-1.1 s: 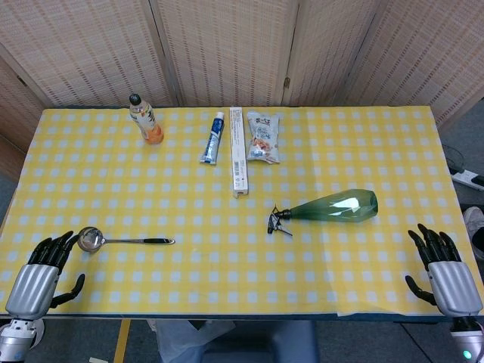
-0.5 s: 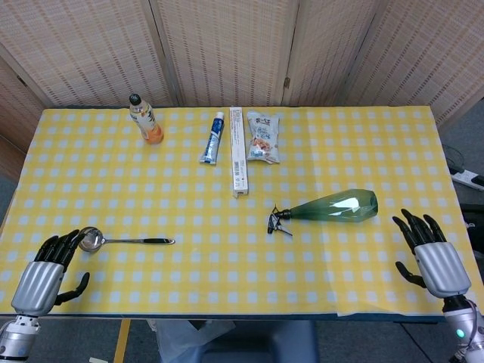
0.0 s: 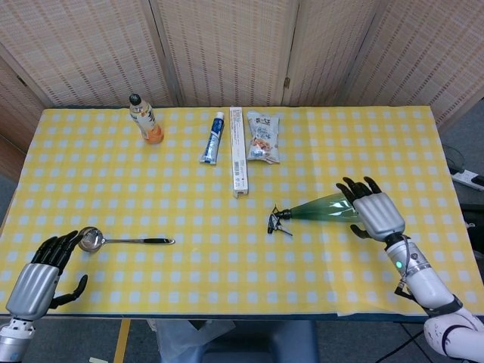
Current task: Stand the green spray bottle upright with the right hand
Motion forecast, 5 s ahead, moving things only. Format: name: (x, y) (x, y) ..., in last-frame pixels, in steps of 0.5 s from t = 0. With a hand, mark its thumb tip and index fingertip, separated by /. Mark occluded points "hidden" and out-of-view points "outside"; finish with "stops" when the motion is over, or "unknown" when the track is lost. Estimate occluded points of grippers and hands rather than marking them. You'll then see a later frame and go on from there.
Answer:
green spray bottle: (333, 209) (333, 209) (333, 209) (326, 207) (305, 197) (323, 184) (336, 187) (327, 194) (325, 199) stops
left hand: (85, 275)/(82, 235) (79, 278)/(75, 237) (76, 278)/(71, 237) (75, 278)/(70, 237) (77, 278)/(73, 237) stops
right hand: (352, 226)/(337, 185) (312, 229)/(294, 194) (307, 227)/(294, 199) (297, 219)/(288, 194) (289, 202)/(288, 180) (322, 181)/(334, 158) (341, 183)/(350, 164) (332, 188)/(340, 168) (328, 195)/(335, 166) (331, 203)/(344, 166) (351, 219)/(369, 181)

